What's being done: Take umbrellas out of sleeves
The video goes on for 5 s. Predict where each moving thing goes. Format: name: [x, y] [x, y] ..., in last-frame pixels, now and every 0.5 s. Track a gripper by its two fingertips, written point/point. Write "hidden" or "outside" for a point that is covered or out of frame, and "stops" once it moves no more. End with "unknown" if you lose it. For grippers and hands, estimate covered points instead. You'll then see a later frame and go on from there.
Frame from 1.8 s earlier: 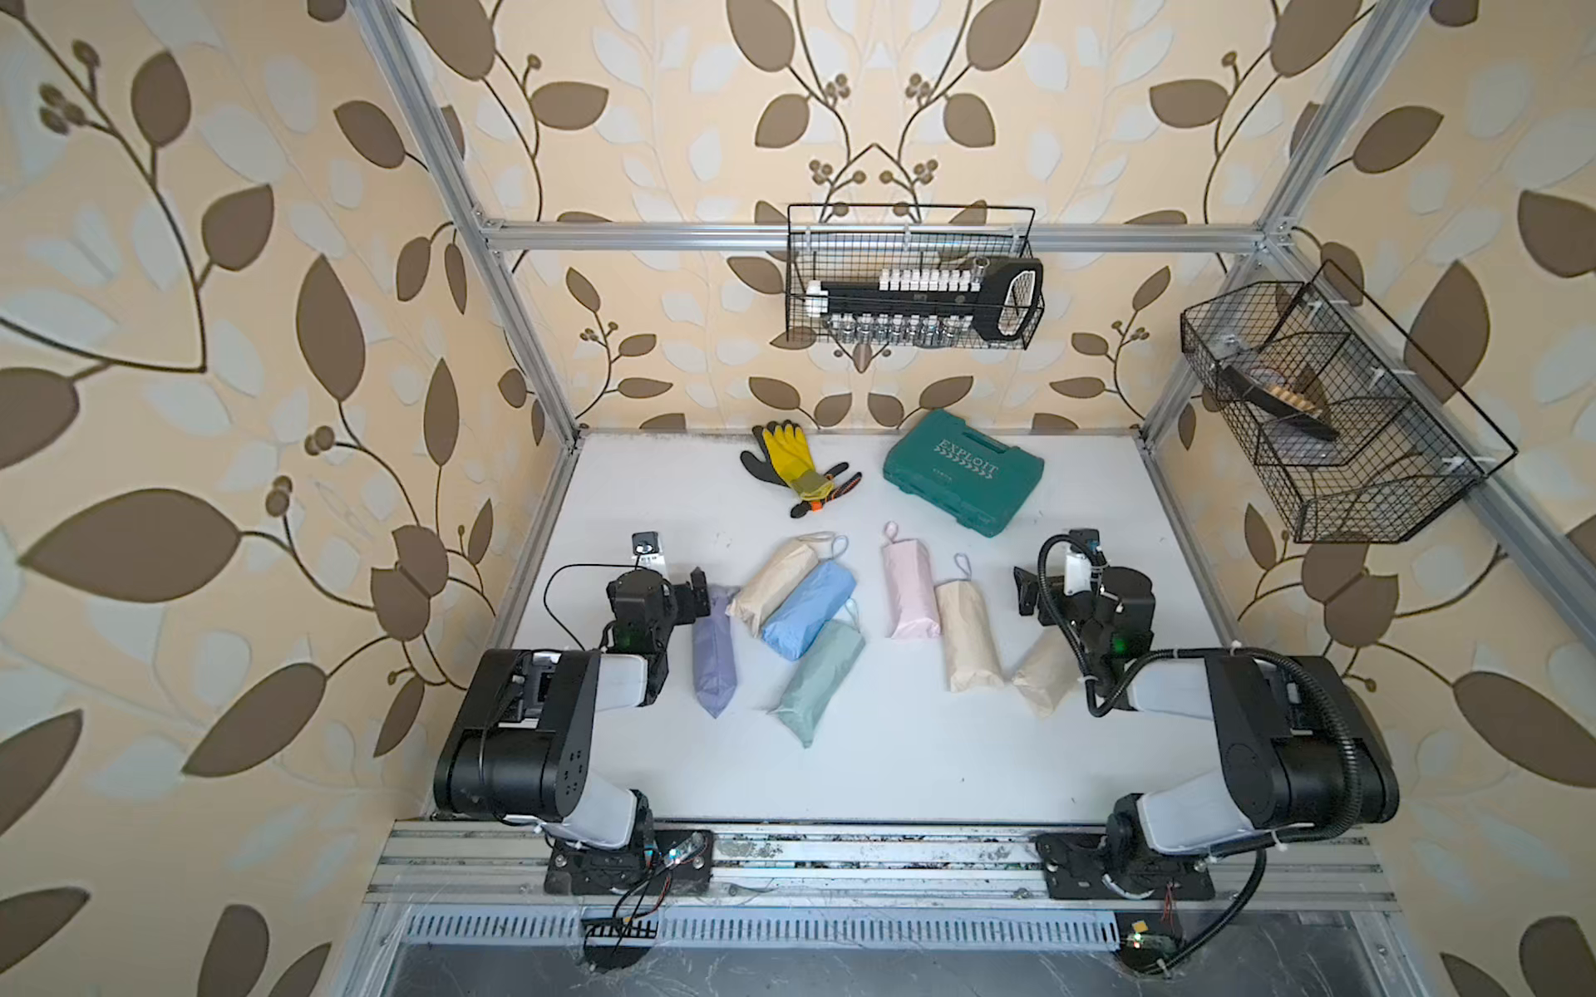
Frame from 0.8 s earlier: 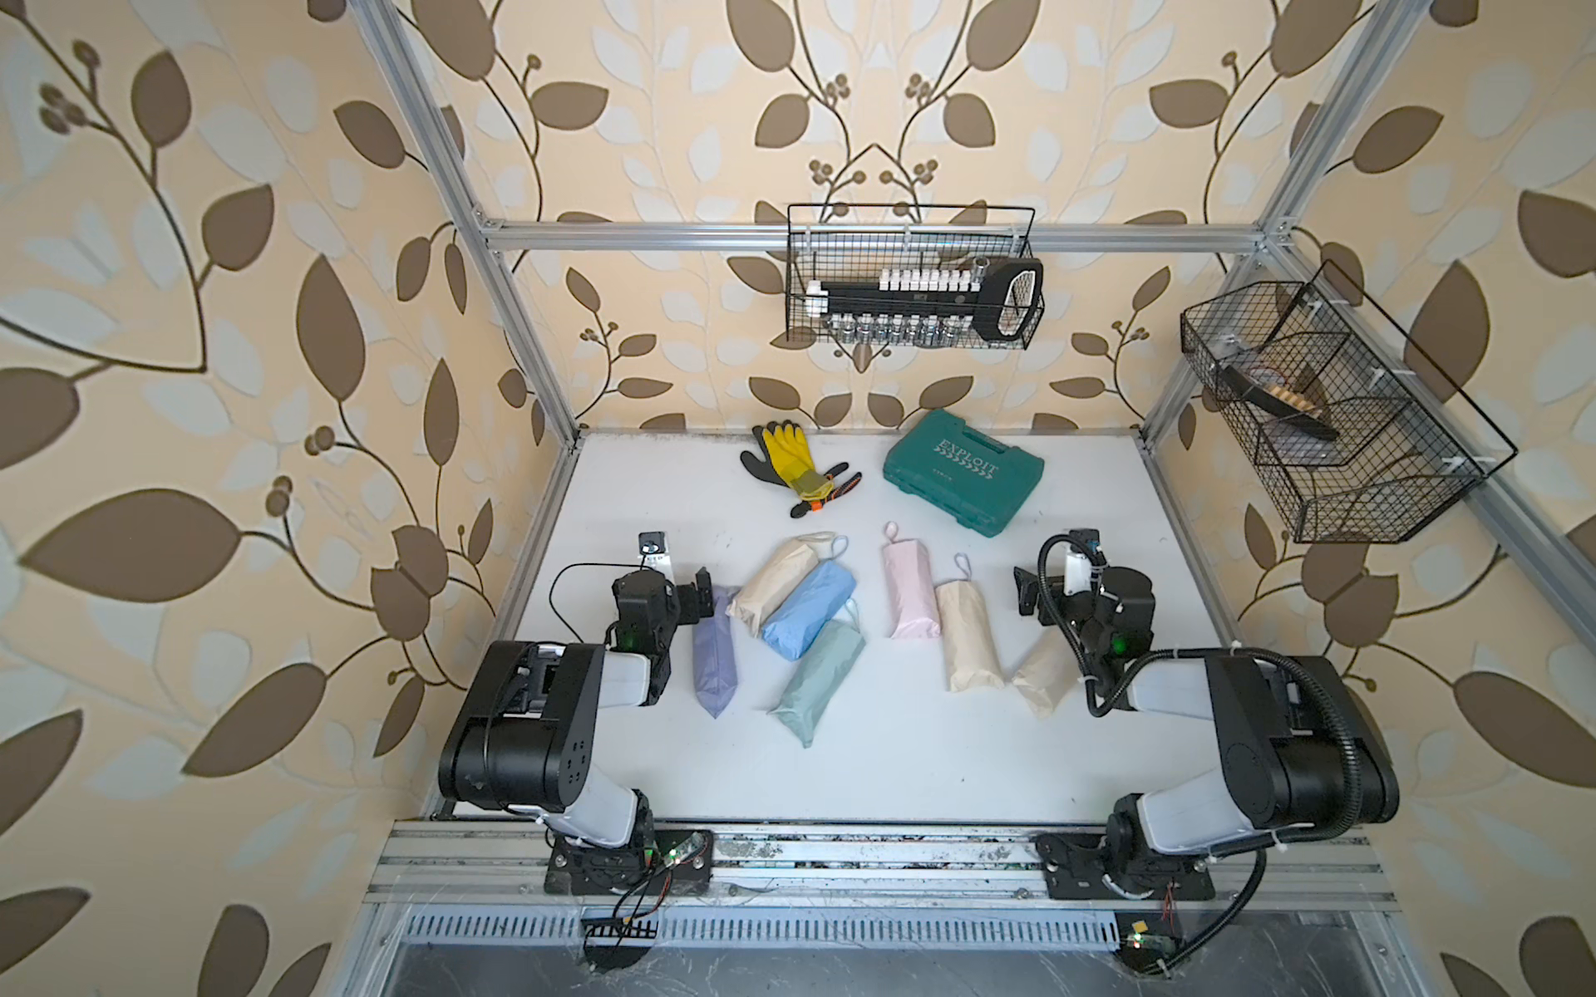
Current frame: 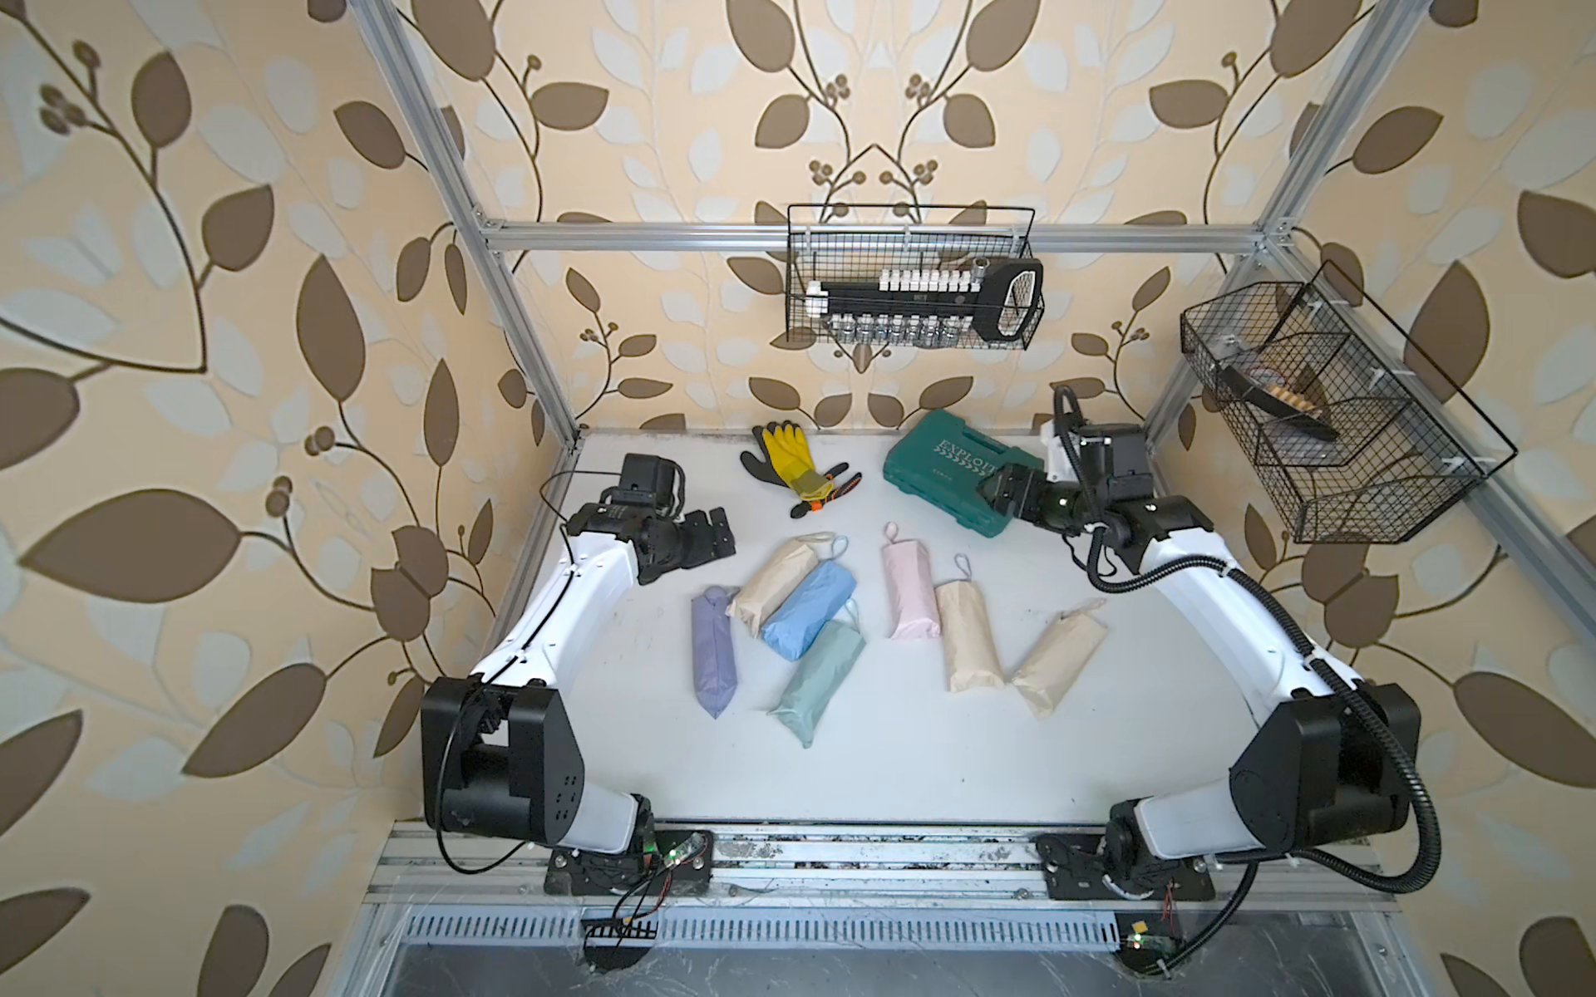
robot's left gripper: [674, 561]/[733, 541] [760, 632]/[821, 637] [786, 638]/[845, 657] [801, 645]/[858, 667] [810, 650]/[858, 674] [831, 666]/[855, 697] [820, 645]/[872, 681] [758, 720]/[818, 716] [768, 713]/[806, 699] [781, 686]/[782, 685] [784, 679]/[785, 678]
robot's right gripper: [980, 486]/[1027, 502] [936, 562]/[983, 579] [940, 566]/[986, 586] [946, 570]/[992, 591] [955, 566]/[1000, 588] [956, 567]/[1001, 590] [958, 568]/[1001, 593] [915, 630]/[952, 653] [897, 652]/[931, 671] [893, 655]/[927, 674] [894, 668]/[927, 688]

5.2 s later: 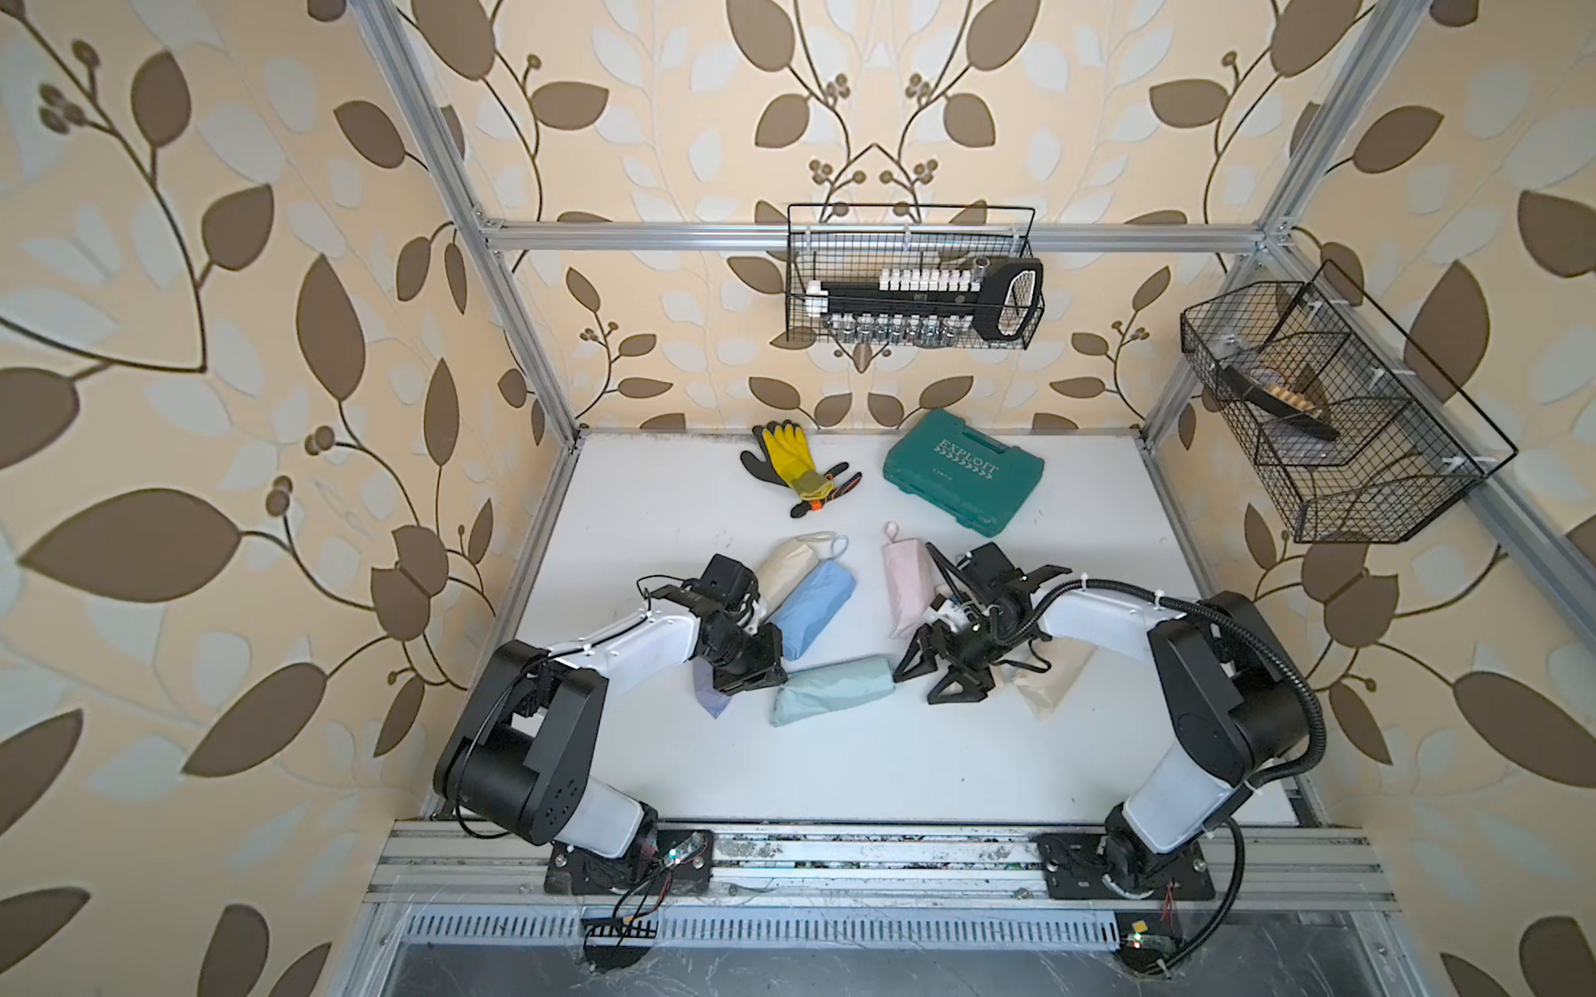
mint green umbrella: hidden hidden hidden hidden hidden [849, 677] [861, 670] [869, 669] [876, 668] stops
robot's right gripper: [896, 679]/[928, 701] [893, 676]/[919, 698] [893, 656]/[911, 674] [888, 658]/[901, 671] [896, 665]/[897, 666] [911, 652]/[912, 653] [936, 641]/[937, 642] [948, 641]/[949, 642] [951, 649]/[952, 650] [942, 628]/[971, 641] [906, 696]/[911, 648]

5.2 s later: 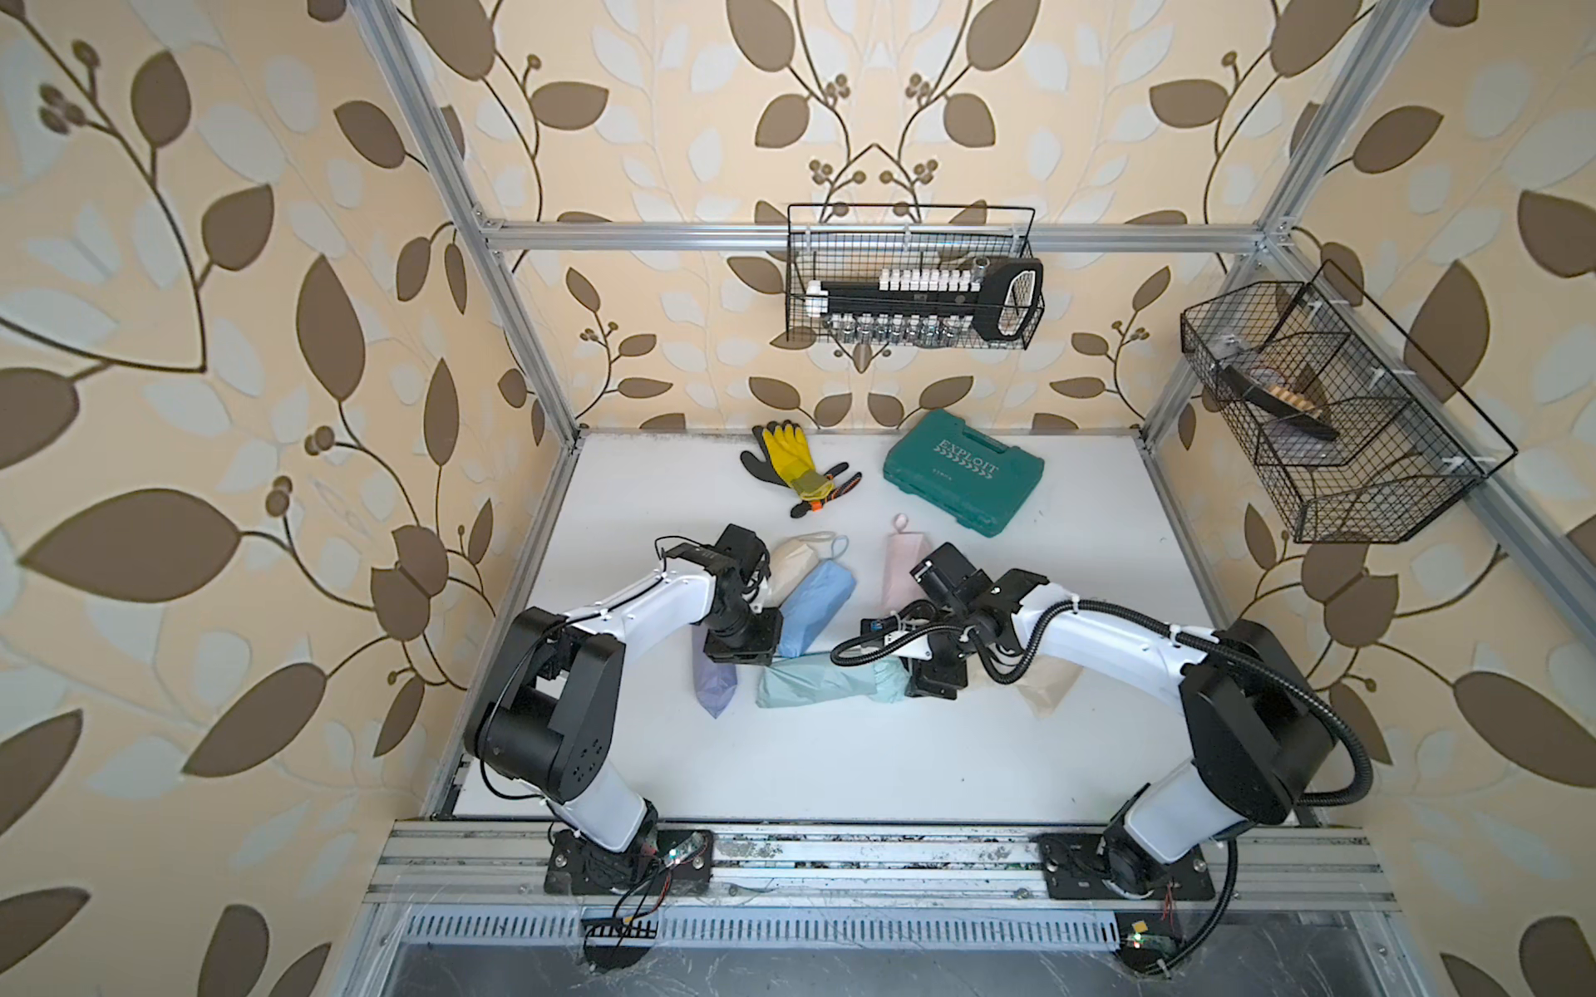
mint green sleeve: [815, 680] [813, 674] [814, 672] [813, 672] [808, 673] [805, 673] [803, 673] [801, 680] [809, 691] [822, 705] [835, 718]
mint green umbrella: [883, 673] [879, 671] [884, 666] [902, 666] [913, 668] [921, 668] [930, 668] [944, 654] [933, 646] [904, 643] [877, 648]
robot's left gripper: [766, 661]/[768, 661] [766, 658]/[768, 658] [766, 658]/[768, 658] [762, 654]/[763, 654] [759, 654]/[760, 654] [758, 653]/[760, 653] [757, 653]/[758, 653] [756, 656]/[757, 656] [763, 659]/[764, 659] [782, 687]/[783, 687] [789, 693]/[790, 693]
robot's right gripper: [909, 694]/[907, 646] [890, 693]/[888, 658] [893, 679]/[893, 669] [914, 678]/[914, 665] [924, 681]/[924, 668] [930, 679]/[931, 666] [940, 681]/[941, 667] [956, 669]/[956, 655] [943, 631]/[946, 618] [921, 630]/[925, 617] [895, 669]/[898, 657]

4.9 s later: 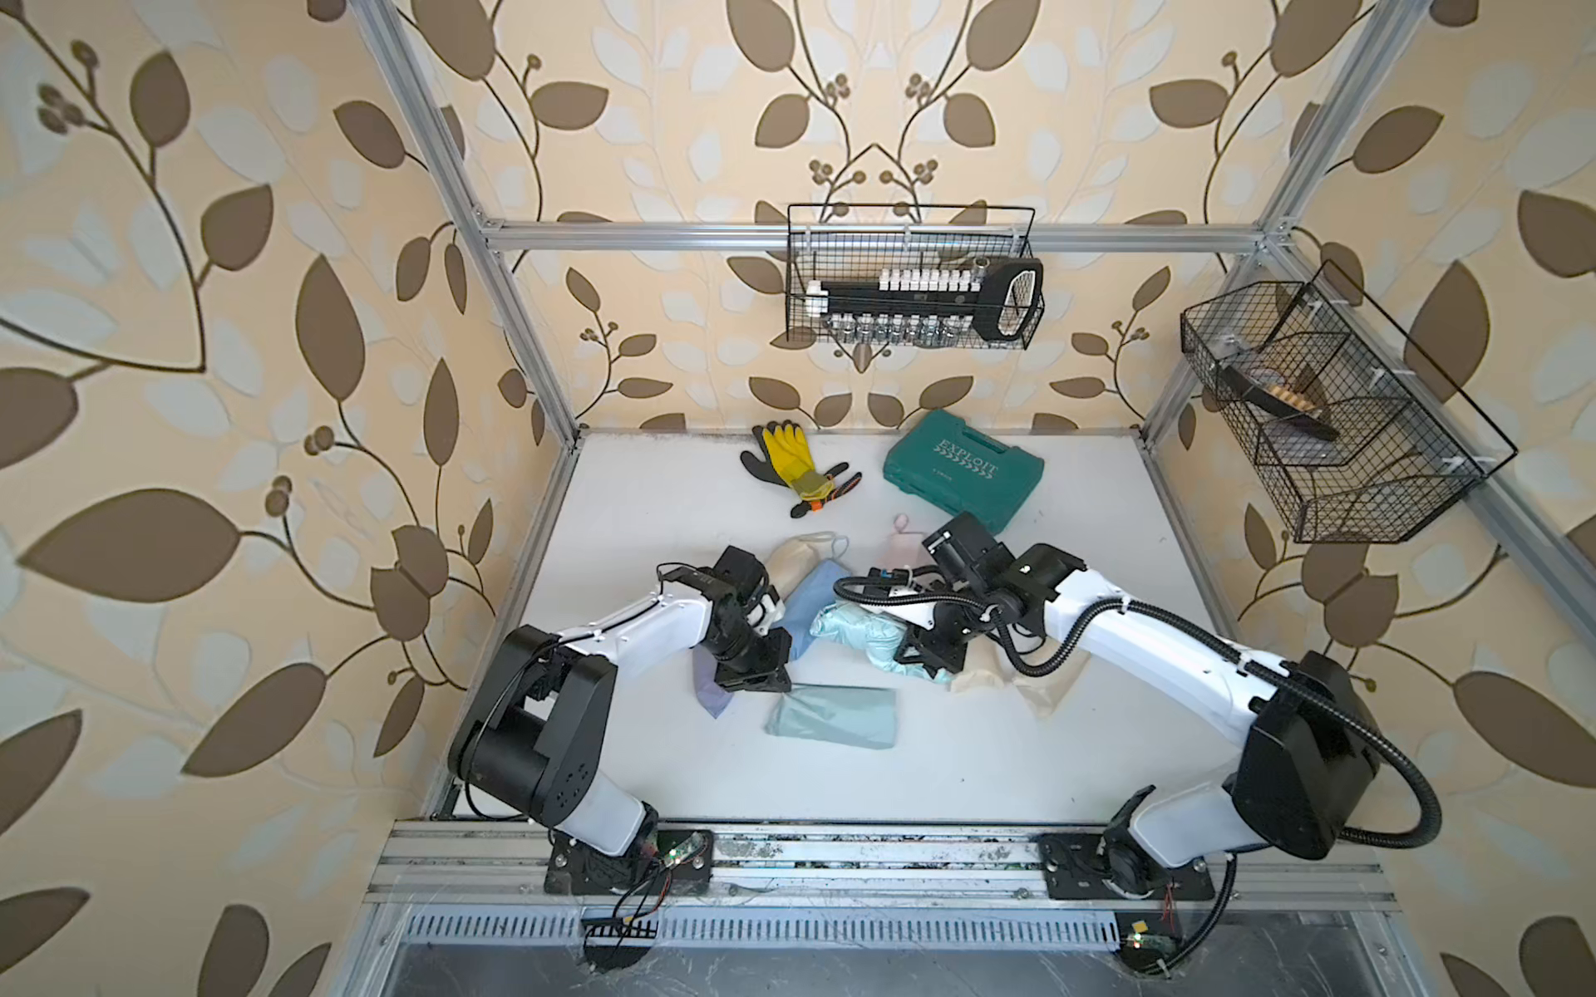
mint green umbrella: [880, 641] [867, 673] [864, 687] [859, 692] [852, 683] stops
robot's left gripper: [788, 689]/[789, 689] [781, 697]/[802, 693] [757, 683]/[791, 678] [744, 680]/[784, 675] [739, 676]/[784, 671] [739, 674]/[785, 669] [727, 658]/[778, 651] [682, 647]/[732, 634] [687, 656]/[730, 649] [699, 655]/[716, 653] [702, 634]/[721, 631]
robot's right gripper: [899, 656]/[902, 644] [883, 691]/[886, 680] [875, 702]/[878, 691] [868, 705]/[871, 695] [870, 698]/[883, 668] [871, 687]/[886, 657] [881, 578]/[924, 548] [899, 547]/[944, 543] [901, 550]/[942, 546] [899, 546]/[939, 543] [889, 549]/[927, 547]

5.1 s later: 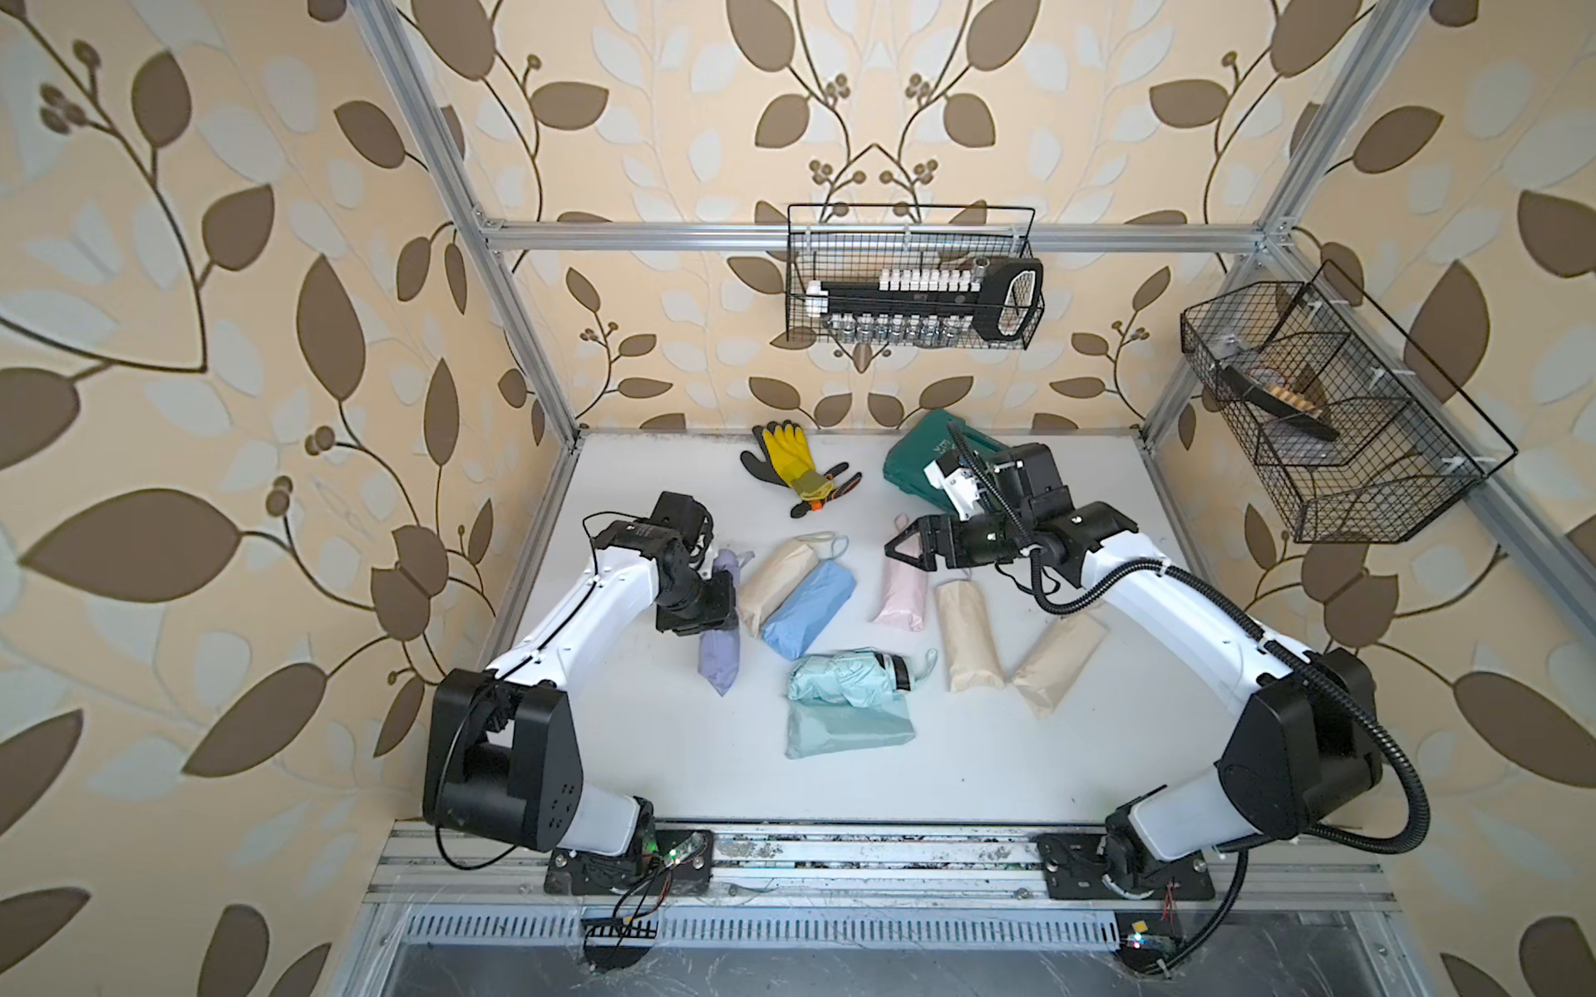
purple sleeve: [721, 623] [749, 628] [777, 633] [806, 638] stops
robot's left gripper: [716, 627]/[734, 624] [797, 623]/[807, 617] [817, 634]/[826, 628] [816, 640]/[826, 635] [815, 645]/[825, 640] stops
robot's right gripper: [888, 550]/[924, 547] [868, 563]/[893, 559] [844, 564]/[866, 565] [823, 561]/[840, 560] [830, 563]/[832, 563] [828, 560]/[829, 560] [830, 560]/[831, 560] [828, 572]/[860, 586] [822, 571]/[840, 584] [814, 581]/[829, 592] [812, 580]/[822, 589]

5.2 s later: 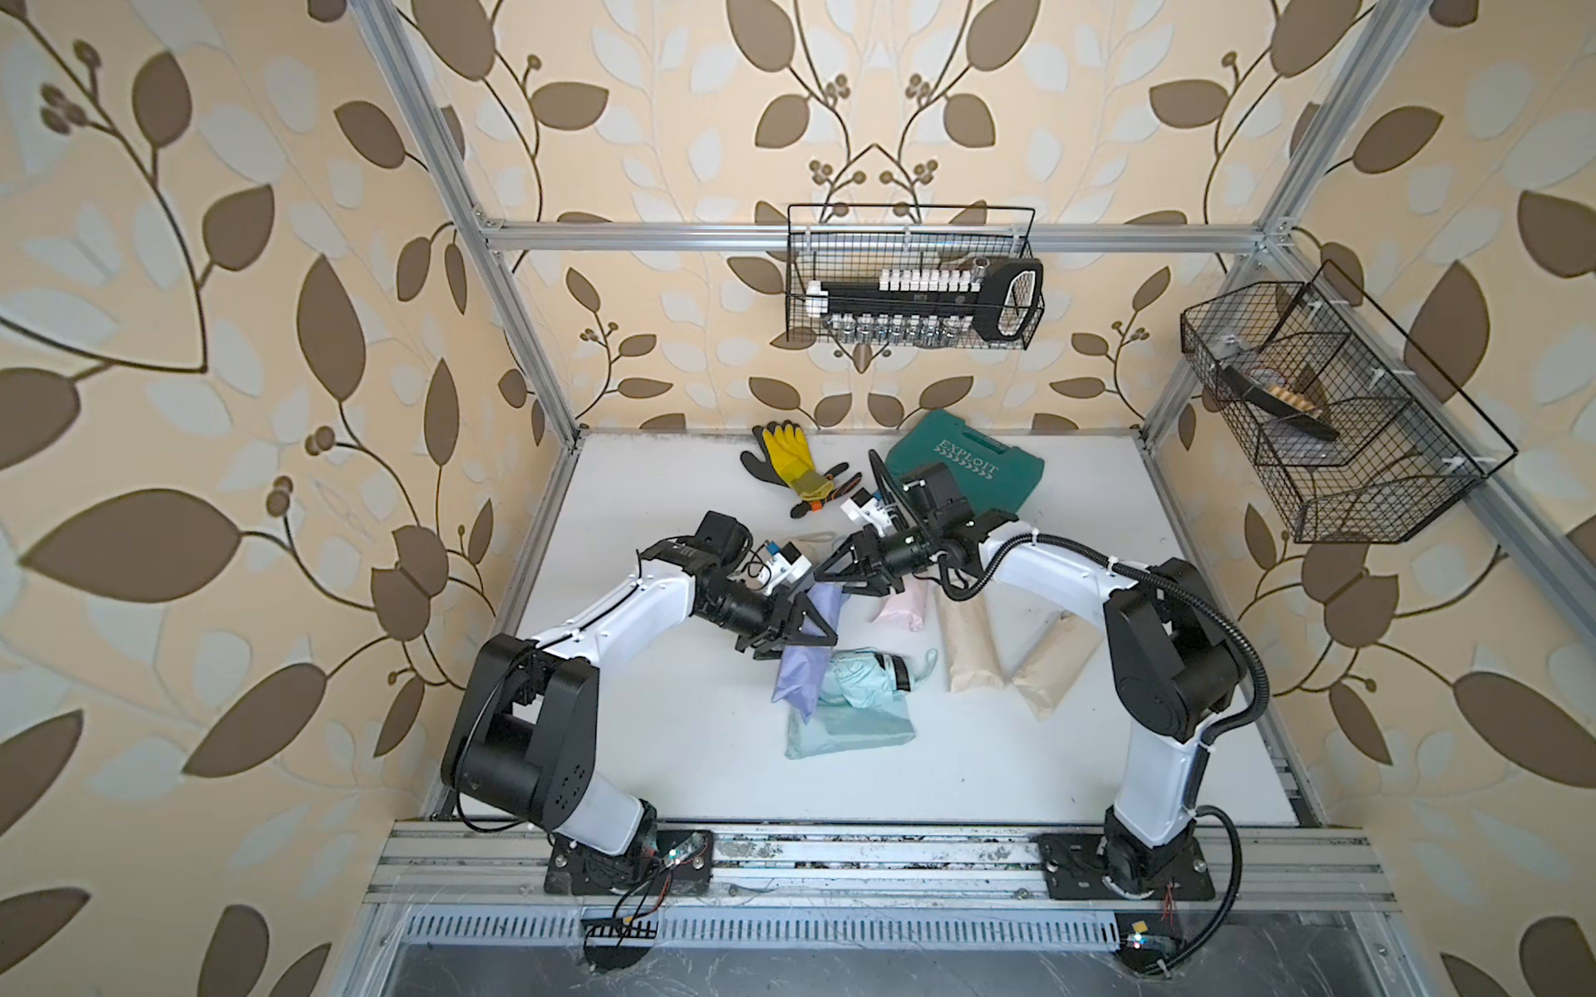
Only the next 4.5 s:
purple sleeve: [808, 646] [820, 642] [831, 638] [841, 635] [842, 634] [835, 639] [810, 648] [743, 651] [712, 648] [702, 650]
purple umbrella: hidden hidden hidden hidden hidden [853, 616] [861, 608] [883, 586] [804, 625] [742, 667]
robot's left gripper: [813, 653]/[836, 641] [789, 662]/[829, 641] [788, 664]/[808, 627] [794, 674]/[810, 637] [803, 662]/[805, 656] [791, 661]/[792, 660] [758, 672]/[758, 670] [683, 659]/[684, 658] [646, 670]/[650, 665] [617, 688]/[660, 635]
robot's right gripper: [818, 575]/[828, 584] [856, 575]/[868, 587] [872, 572]/[885, 583] [873, 569]/[886, 581] [872, 568]/[885, 579] [877, 566]/[890, 577] [896, 556]/[908, 569] [918, 543]/[929, 556] [835, 563]/[848, 573] [757, 609]/[772, 616]

